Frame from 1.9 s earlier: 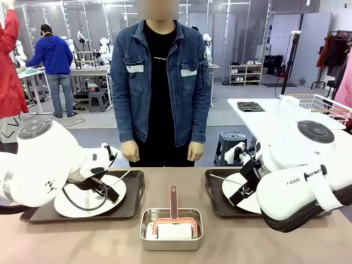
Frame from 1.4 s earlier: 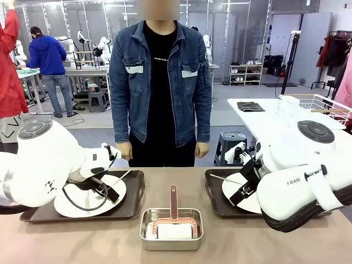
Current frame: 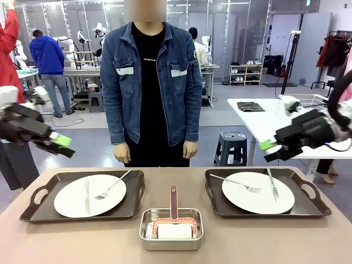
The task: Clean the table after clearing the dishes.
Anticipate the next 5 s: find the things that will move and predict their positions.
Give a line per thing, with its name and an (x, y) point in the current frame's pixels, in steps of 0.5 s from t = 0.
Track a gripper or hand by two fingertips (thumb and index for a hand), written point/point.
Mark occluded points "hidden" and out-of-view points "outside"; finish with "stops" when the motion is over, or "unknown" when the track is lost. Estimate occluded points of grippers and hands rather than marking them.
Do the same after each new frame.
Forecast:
dark brown tray: (265, 193) (265, 193) (265, 193) (265, 193) (260, 191) (253, 178) (245, 157) (241, 137) (256, 123) (261, 120) (262, 120)
white plate: (258, 193) (258, 193) (258, 193) (258, 193) (254, 190) (249, 176) (244, 155) (242, 135) (255, 122) (260, 119) (263, 119)
silver fork: (237, 183) (237, 183) (237, 183) (237, 183) (232, 182) (229, 171) (227, 154) (230, 137) (247, 125) (255, 123) (261, 121)
silver knife: (273, 185) (273, 185) (273, 185) (273, 185) (269, 184) (260, 171) (248, 150) (241, 131) (251, 119) (257, 116) (261, 116)
hand on the left: (130, 160)/(126, 163) (122, 162)/(119, 165) (142, 164)/(138, 167) (191, 167)/(188, 173) (202, 170)/(198, 178) (205, 165)/(200, 172) (209, 155)/(203, 160) (218, 144)/(211, 147) (244, 131)/(238, 134) (256, 127)/(251, 130) (252, 127)/(247, 130)
hand on the right: (184, 156)/(186, 158) (184, 153)/(186, 156) (219, 160)/(223, 164) (283, 165)/(289, 170) (283, 169)/(293, 171) (264, 159)/(274, 159) (242, 141)/(250, 140) (226, 124)/(232, 123) (232, 115)/(236, 114) outside (238, 108)/(242, 107)
robot's left gripper: (63, 144)/(69, 154) outside outside stops
robot's right gripper: (270, 161)/(266, 147) (332, 177)/(332, 156) outside outside outside outside outside outside outside outside/(348, 160) (262, 157)/(251, 153)

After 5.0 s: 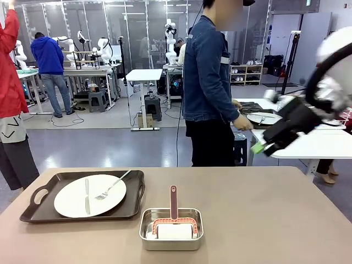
pink lint roller: (174, 218) (174, 218) (174, 218) (174, 218) (174, 218) (174, 218) (174, 218) (174, 218) (174, 218) (174, 214) (175, 194)
silver fork: (261, 121) hidden hidden hidden hidden hidden hidden hidden (277, 99) (287, 101) hidden
silver knife: (261, 116) hidden hidden hidden (262, 116) (262, 116) hidden (278, 90) (289, 96) (290, 100) hidden
hand on the left: (252, 127)/(247, 130) outside outside outside outside outside outside (277, 89)/(276, 94) (294, 90)/(293, 95) (290, 98)/(288, 103) (280, 99)/(278, 104)
robot's right gripper: (262, 157)/(251, 153) (227, 181)/(216, 186) (228, 184)/(217, 190) (224, 181)/(215, 188) (186, 175)/(185, 183) (176, 184)/(179, 190) (175, 192)/(179, 193) (173, 198)/(175, 196) (174, 202)/(175, 202) stops

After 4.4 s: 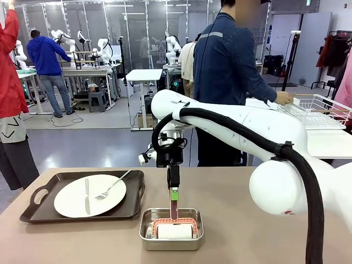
pink lint roller: (174, 218) (175, 198) (175, 179) (175, 160) (187, 159) (199, 159) (205, 169) (208, 179) (209, 177) (213, 183) (217, 190)
hand on the left: (292, 98)/(290, 103) (282, 99)/(280, 104) (272, 100)/(270, 104) (262, 101)/(260, 105) outside outside outside outside outside outside outside
robot's right gripper: (174, 201)/(175, 201) (175, 201)/(175, 201) (172, 188)/(172, 188) (186, 142)/(182, 141) (204, 115)/(201, 112) (210, 137)/(206, 134) (223, 170)/(219, 167) (222, 168)/(218, 164) (224, 167)/(220, 163) (229, 176)/(227, 172) (230, 184)/(228, 180)

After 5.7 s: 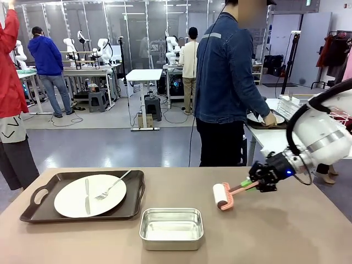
pink lint roller: (232, 194) (265, 195) (299, 196) (311, 189) (314, 175) (314, 177) (315, 179) (297, 170) (252, 162) (217, 173) (209, 177)
white plate: (265, 118) (263, 109) (263, 104) (267, 108) (264, 102) (266, 100) (274, 93) (293, 80) hidden (324, 100) (328, 101)
dark grey cloth: (257, 101) (263, 100) (269, 100) (261, 101) (270, 99) (266, 96) (261, 96) (256, 100) (253, 97) hidden hidden
hand on the left: (273, 119)/(272, 125) (268, 110)/(266, 116) (264, 102)/(262, 107) (265, 105)/(262, 110) (263, 101)/(259, 106) (267, 98)/(263, 104) (277, 91)/(273, 98) (303, 74)/(302, 80) (321, 72)/(320, 79) (331, 82)/(328, 88) (307, 103)/(304, 108)
hand on the right: outside outside (259, 98)/(265, 97) outside (261, 97)/(269, 98) (259, 94)/(266, 94) (257, 91)/(263, 91) outside outside outside outside
robot's right gripper: (245, 190)/(243, 186) (284, 192)/(281, 188) (315, 188)/(311, 185) (327, 177)/(322, 175) (329, 168)/(324, 165) (329, 171)/(324, 168) (329, 170)/(324, 167) (317, 160)/(313, 159) (260, 146)/(258, 147) (216, 159)/(215, 162) (213, 159)/(213, 163)

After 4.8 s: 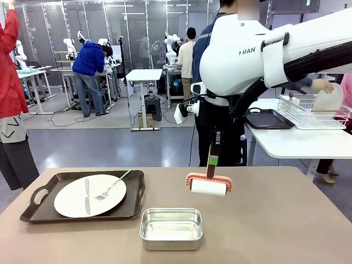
pink lint roller: (210, 177) (208, 177) (189, 192) (171, 207) stops
hand on the left: (331, 88)/(329, 92) (271, 125)/(266, 130) (256, 130)/(251, 134) (242, 135)/(237, 137) (236, 135)/(230, 138) (224, 137)/(221, 140) outside (146, 153)/(143, 155) (148, 157)/(145, 160) (133, 160)/(129, 163) (118, 162)/(114, 165)
hand on the right: outside outside outside outside outside outside (216, 144)/(218, 147) (203, 152)/(205, 156) (207, 162)/(210, 166) (203, 163)/(206, 167) (199, 164)/(202, 168)
robot's right gripper: (213, 159)/(213, 163) (212, 159)/(212, 163) (179, 172)/(179, 176) (170, 188)/(171, 191) (170, 191)/(171, 194) (169, 195)/(169, 198) (167, 184)/(166, 196) (165, 178)/(165, 192) stops

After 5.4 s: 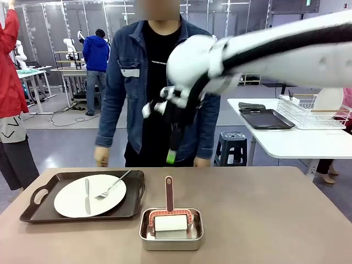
dark brown tray: (86, 196) (86, 196) (86, 196) (89, 195) (99, 190) (110, 185) (146, 165) (199, 135) (245, 110) (257, 112) (264, 117)
white plate: (90, 196) (90, 196) (90, 196) (92, 195) (102, 189) (113, 184) (148, 164) (201, 134) (244, 108) (253, 110) (259, 115)
silver fork: (113, 185) (113, 185) (113, 185) (114, 185) (122, 180) (130, 176) (159, 157) (202, 129) (238, 104) hidden hidden
silver knife: (87, 196) (87, 196) (87, 196) (89, 195) (100, 190) (110, 184) (146, 164) (200, 134) (245, 109) (254, 110) (259, 114)
hand on the left: (107, 164)/(102, 167) (67, 159)/(59, 165) (53, 162)/(44, 167) (52, 167)/(45, 171) (62, 168)/(54, 172) (72, 169)/(63, 173) (116, 158)/(108, 162) (184, 137)/(178, 142) (243, 119)/(239, 125) (261, 118)/(257, 124) (268, 122)/(265, 128)
hand on the right: (195, 166)/(200, 169) (182, 165)/(186, 168) (175, 162)/(179, 166) (166, 160)/(170, 164) (163, 161)/(167, 164) (159, 161)/(164, 164) (173, 146)/(178, 148) (200, 121)/(204, 121) (222, 99)/(226, 98) outside outside
robot's left gripper: outside outside outside outside outside outside outside outside outside (23, 130)/(17, 137) (100, 176)/(96, 163)
robot's right gripper: (174, 151)/(170, 161) (227, 135)/(228, 128) (314, 166)/(320, 148) outside outside stops

